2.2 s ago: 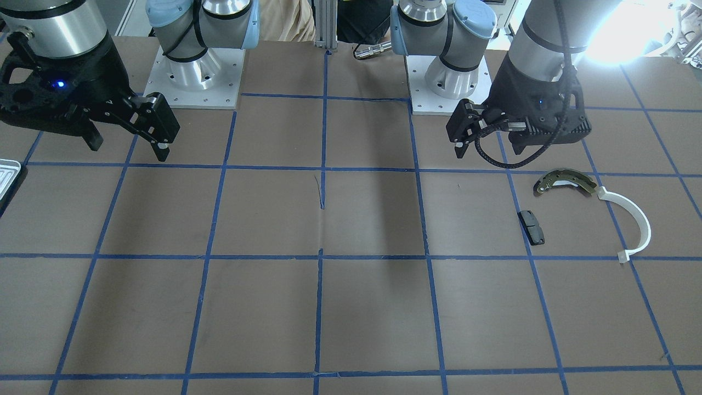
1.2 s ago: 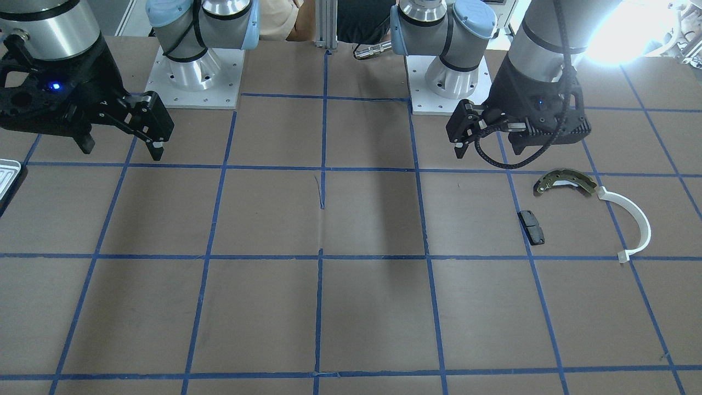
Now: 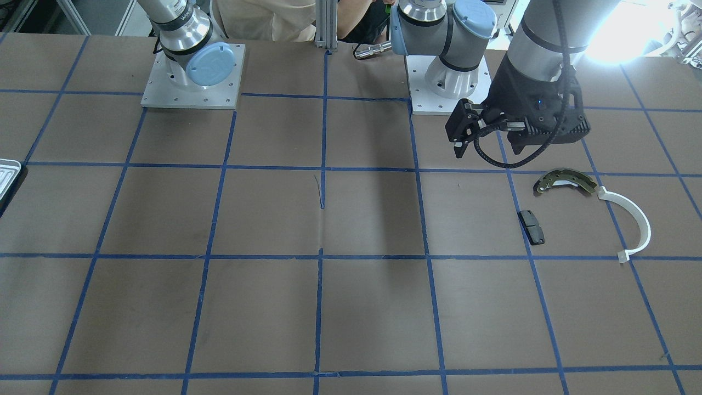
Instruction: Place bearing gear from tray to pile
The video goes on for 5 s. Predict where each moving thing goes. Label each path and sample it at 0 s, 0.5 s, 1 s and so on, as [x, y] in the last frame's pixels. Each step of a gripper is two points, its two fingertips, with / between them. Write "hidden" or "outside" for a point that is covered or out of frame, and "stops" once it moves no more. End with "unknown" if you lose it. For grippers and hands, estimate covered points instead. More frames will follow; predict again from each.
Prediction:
robot's right gripper: outside outside outside outside outside outside outside outside [16, 142]/[4, 141] [120, 143]/[108, 142] [235, 177]/[224, 175]

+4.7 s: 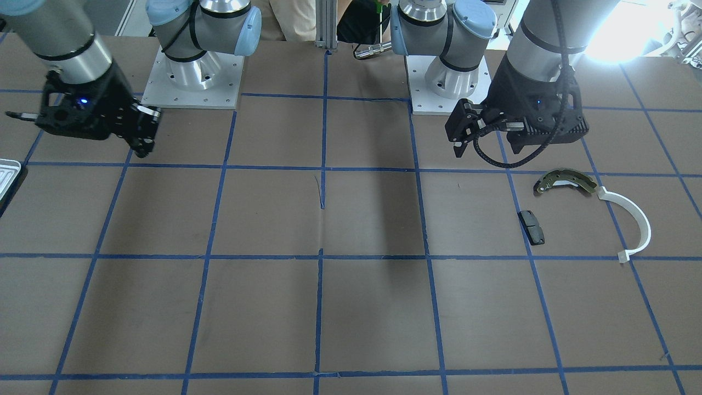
robot's left gripper: [510, 150]/[458, 154] [510, 150]/[458, 154] [511, 148]/[459, 151] [508, 155]/[457, 159] [486, 170]/[436, 173] [415, 201]/[368, 204] [353, 212]/[310, 212] [348, 216]/[310, 218] [345, 220]/[312, 222] [339, 223]/[316, 223] [341, 232]/[332, 232]
robot's right gripper: [165, 153]/[153, 152] [272, 193]/[262, 191] [317, 208]/[307, 206] [325, 209]/[310, 207] [317, 211]/[274, 203] [202, 190]/[148, 183] [47, 154]/outside outside outside outside outside

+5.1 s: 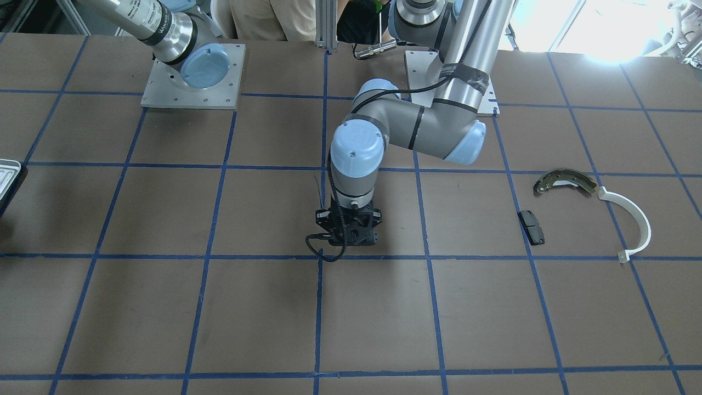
robot's left gripper: [351, 236]/[342, 236] [457, 245]/[448, 246] [565, 244]/[556, 243] [588, 240]/[575, 239] [612, 245]/[573, 241] [598, 252]/[552, 247] [546, 248]/[500, 247] [494, 242]/[449, 241] [479, 240]/[436, 238] [446, 238]/[405, 237] [386, 236]/[347, 236]
robot's right gripper: outside outside outside outside outside [116, 154]/[104, 152] [254, 192]/[242, 190] [315, 227]/[305, 226] [322, 232]/[303, 230] [301, 236]/[255, 232] [217, 196]/[160, 187]

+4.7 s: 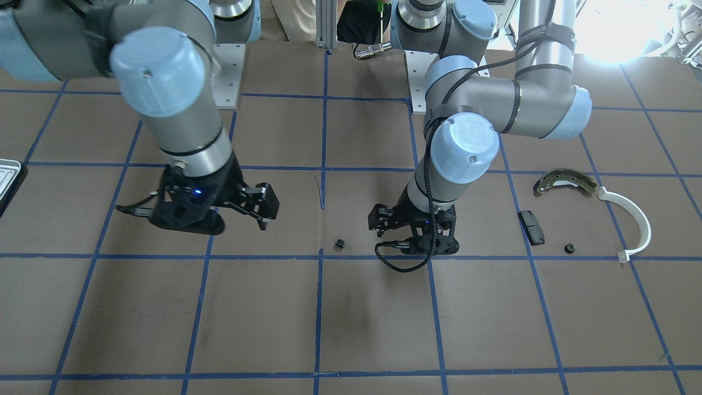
small black bearing gear: [340, 244] hidden hidden hidden hidden hidden hidden hidden hidden [563, 226] [563, 226]
robot's left gripper: [424, 234]/[382, 234] [370, 240]/[333, 239] [352, 244]/[317, 241] [345, 243]/[323, 240] [349, 248]/[340, 246] [427, 251]/[417, 251] [532, 244]/[521, 244] [577, 232]/[567, 230] [573, 228]/[561, 226] [596, 229]/[564, 224] [569, 214]/[532, 208]
robot's right gripper: [267, 226]/[216, 221] [207, 178]/[148, 170] [192, 154]/[135, 150] [181, 154]/[122, 150] [180, 150]/[120, 146] [177, 146]/[116, 141] [179, 141]/[118, 137] [175, 133]/[112, 129] [173, 114]/[109, 109] [170, 91]/[105, 86] [180, 123]/[118, 119]

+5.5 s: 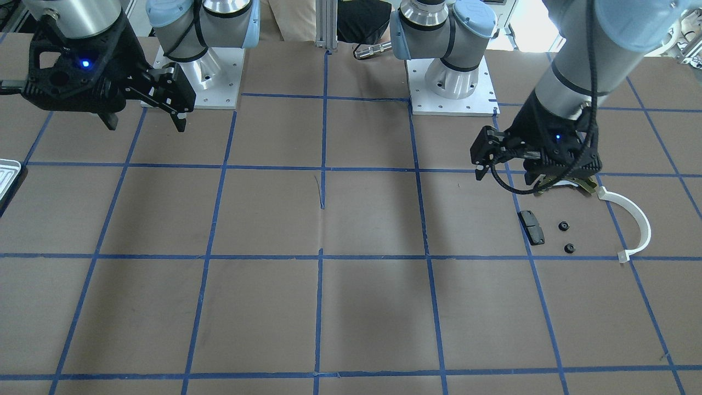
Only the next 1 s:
robot's left gripper: [524, 182]/[479, 177] [499, 148]/[447, 140] [497, 134]/[445, 131]
robot's right gripper: [181, 128]/[118, 126] [189, 138]/[126, 139] [188, 157]/[126, 158]

